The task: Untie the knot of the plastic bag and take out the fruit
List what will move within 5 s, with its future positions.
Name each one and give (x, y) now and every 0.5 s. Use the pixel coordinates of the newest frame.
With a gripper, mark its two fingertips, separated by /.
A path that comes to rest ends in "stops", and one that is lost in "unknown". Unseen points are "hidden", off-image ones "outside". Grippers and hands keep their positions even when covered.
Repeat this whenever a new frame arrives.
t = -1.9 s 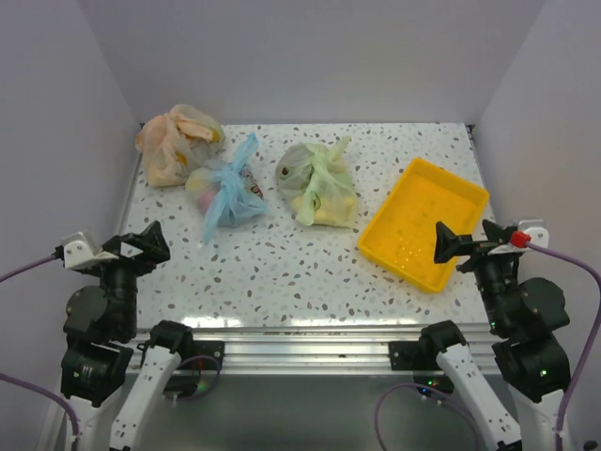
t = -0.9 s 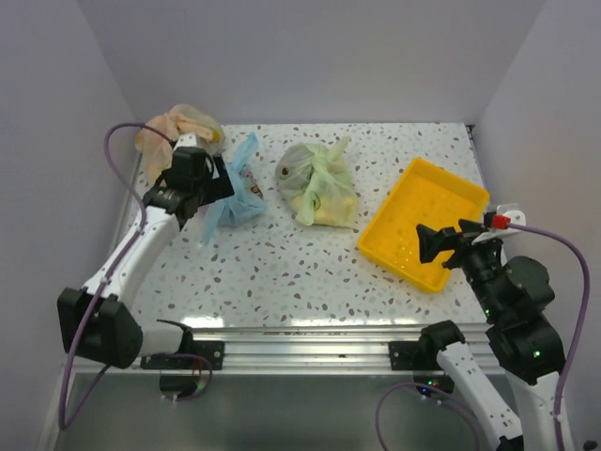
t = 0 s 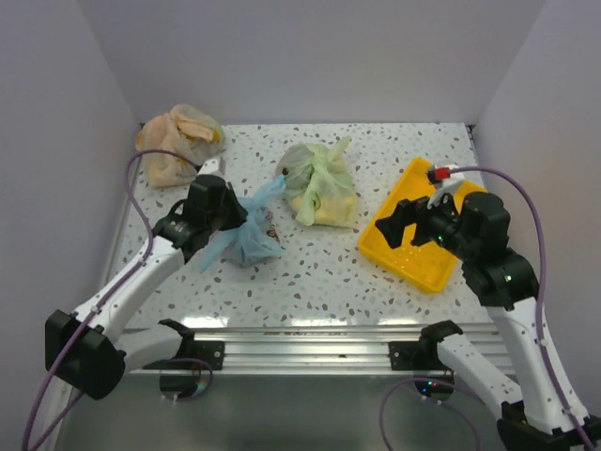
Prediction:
blue plastic bag: (244, 228) (265, 249) (278, 263) (278, 264) (279, 264) (279, 260) (277, 249) stops
red apple: hidden hidden (254, 267) (256, 268) (258, 270) (259, 268) (265, 260) (266, 263) (266, 266) stops
robot's left gripper: (246, 212)/(246, 212) (279, 249)/(308, 246) (239, 231)/(271, 225) (244, 237)/(275, 234) (253, 240)/(278, 235) (264, 232)/(264, 232) (216, 209)/(216, 209) (224, 214)/(224, 214) (225, 217)/(225, 217) (224, 221)/(224, 221) (222, 222)/(222, 222)
robot's right gripper: (377, 221)/(408, 209) (334, 246)/(358, 233) (289, 265)/(310, 250) (291, 255)/(291, 255) (296, 262)/(296, 262) (302, 258)/(302, 258) (335, 253)/(335, 253) (299, 246)/(321, 225) (276, 264)/(283, 248) (285, 251)/(291, 236) (294, 241)/(294, 241)

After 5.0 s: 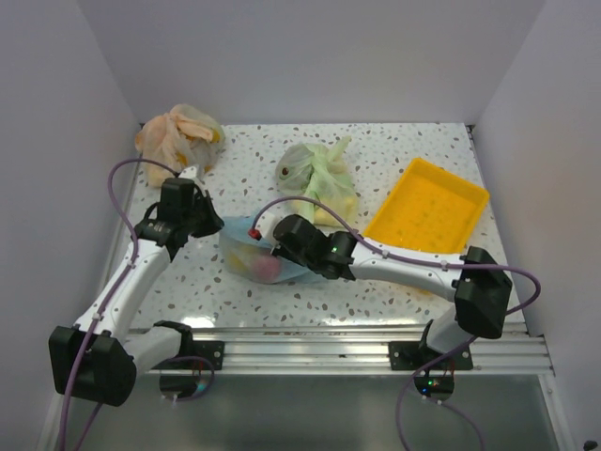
blue plastic bag: (273, 251) (263, 241) (264, 242) (264, 243) (265, 244) (268, 244) (279, 242) (282, 243) (292, 253) (289, 238) (281, 245)
red apple: (267, 268) (256, 257) (258, 259) (259, 260) (259, 260) (260, 259) (260, 258) (261, 259) (263, 268) (257, 244) (265, 238)
yellow pear: (237, 259) (228, 251) (229, 251) (229, 252) (229, 252) (231, 252) (236, 247) (236, 247) hidden hidden (243, 223)
robot's left gripper: (222, 222)/(222, 222) (216, 208)/(216, 208) (219, 209)/(219, 209) (220, 211)/(220, 211) (219, 213)/(219, 213) (215, 215)/(215, 215) (216, 213)/(231, 206) (246, 216)/(274, 210) (265, 247)/(275, 242) (248, 204)/(248, 204) (246, 235)/(246, 235)
robot's right gripper: (295, 242)/(295, 242) (323, 243)/(323, 243) (278, 238)/(287, 219) (281, 234)/(284, 228) (288, 232)/(289, 230) (319, 232)/(319, 232) (329, 247)/(329, 247) (324, 247)/(324, 247) (331, 245)/(331, 245) (344, 252)/(344, 252) (324, 267)/(338, 251)

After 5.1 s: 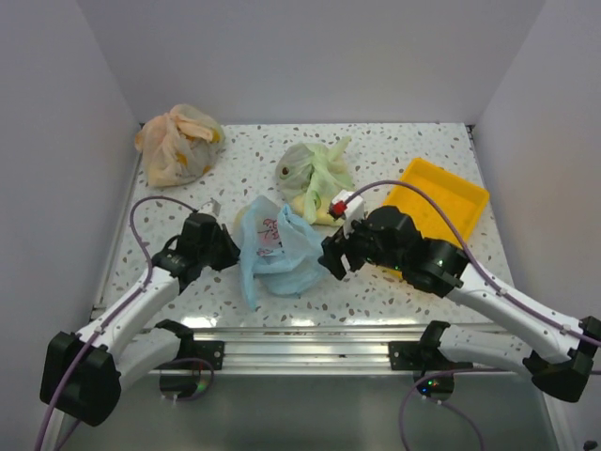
blue plastic bag: (279, 249) (278, 249) (273, 247) (279, 246) (277, 247) (279, 249) (279, 251) (280, 249) (281, 225) stops
red apple: (269, 239) (269, 239) hidden hidden hidden hidden hidden (266, 246) (252, 246) stops
yellow banana: hidden hidden hidden hidden hidden hidden hidden (287, 249) (300, 242) stops
robot's left gripper: (244, 255)/(244, 255) (243, 254)/(243, 254) (238, 225)/(238, 225) (241, 231)/(241, 231) (238, 233)/(238, 233) (236, 236)/(236, 236) (236, 240)/(236, 240) (234, 244)/(234, 244) (233, 257)/(233, 257) (217, 236)/(245, 230) (236, 217)/(268, 218)
robot's right gripper: (319, 258)/(337, 237) (281, 255)/(291, 242) (316, 310)/(321, 301) (273, 262)/(293, 235) (268, 241)/(290, 212) (265, 248)/(284, 219) (263, 261)/(280, 235) (271, 237)/(275, 233) (283, 171)/(283, 171) (272, 188)/(298, 175) (292, 200)/(323, 189)

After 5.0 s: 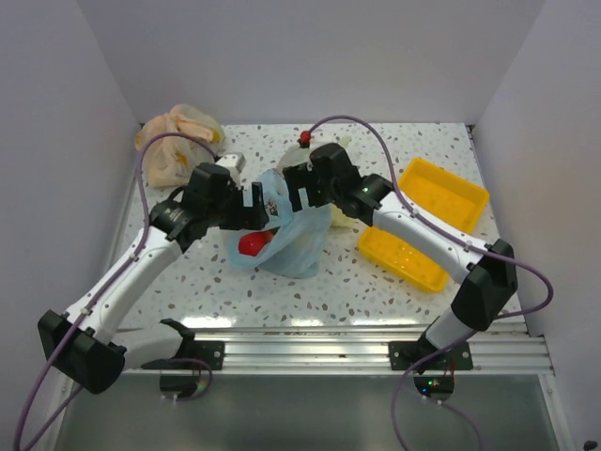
blue plastic bag: (280, 228) (279, 233) (282, 242) (287, 243) (285, 245) (279, 255) stops
red apple: (253, 244) (254, 243) (257, 246) (258, 250) (258, 251) (258, 256) hidden (261, 268) (262, 267) (261, 246) hidden
yellow pear: hidden hidden (241, 232) (236, 238) (237, 241) (239, 250) hidden (240, 251) hidden (239, 251) (239, 253)
robot's left gripper: (235, 216)/(267, 217) (229, 218)/(260, 218) (215, 228)/(215, 228) (230, 240)/(230, 240) (232, 243)/(232, 243) (235, 254)/(235, 254) stops
robot's right gripper: (291, 197)/(322, 186) (306, 237)/(331, 228) (346, 261)/(346, 261) (316, 228)/(343, 214) (273, 254)/(283, 242) (266, 319)/(267, 311) (256, 285)/(266, 260) (251, 271)/(270, 247) (251, 268)/(268, 250) (253, 241)/(271, 220) (340, 173)/(367, 165)

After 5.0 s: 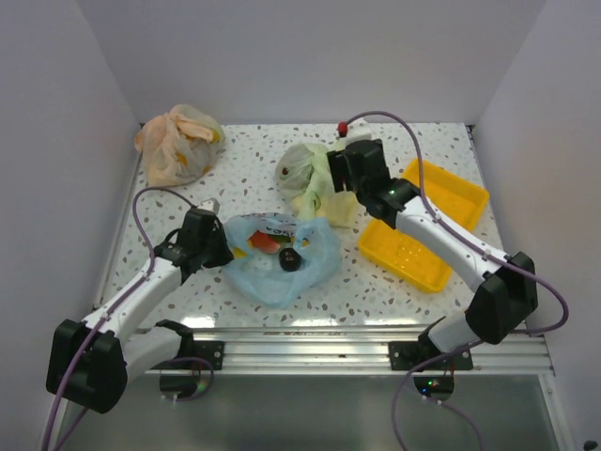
robot's right gripper: (340, 173)/(367, 165) (399, 170)/(424, 174) (399, 177)/(428, 184) (336, 177)/(369, 169) (270, 261)/(288, 240) (286, 268)/(304, 251) (284, 268)/(299, 255) (276, 237)/(292, 223) (383, 175)/(405, 175) (422, 199)/(450, 211) (389, 180)/(421, 186)

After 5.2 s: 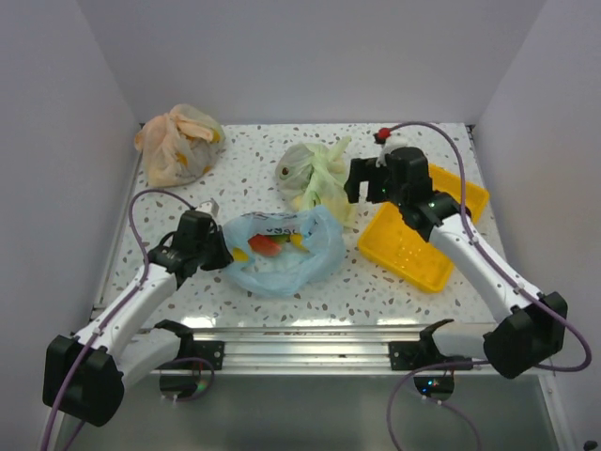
blue plastic bag: (284, 252) (282, 251) (280, 250) (279, 249) (278, 249) (277, 249) (275, 245) (274, 243) (273, 245) stops
dark round fruit: hidden (436, 228) (417, 216) (408, 213) (412, 222) hidden hidden (410, 234) stops
watermelon slice: (265, 245) (264, 244) hidden hidden hidden (262, 244) (261, 238) (256, 228) (272, 205) (375, 158) hidden
yellow pear: (239, 255) (238, 252) (237, 253) (237, 252) (236, 253) (237, 252) (239, 249) (245, 249) (254, 252) stops
green fruit: (279, 239) (276, 238) hidden hidden hidden hidden hidden hidden (265, 239) stops
robot's left gripper: (232, 258)/(232, 258) (231, 255)/(231, 255) (230, 256)/(230, 256) (230, 257)/(230, 257) (230, 256)/(230, 256) (229, 257)/(229, 257) (224, 250)/(224, 250) (218, 228)/(218, 228) (221, 243)/(221, 243) (225, 250)/(225, 250) (225, 249)/(225, 249)
robot's right gripper: (347, 186)/(378, 181) (267, 255)/(282, 235) (263, 266)/(276, 251) (253, 255)/(268, 238) (252, 241)/(265, 224) (255, 255)/(266, 240) (266, 254)/(273, 244) (277, 259)/(283, 248) (261, 219)/(269, 207) (370, 185)/(384, 183) (428, 208)/(445, 216)

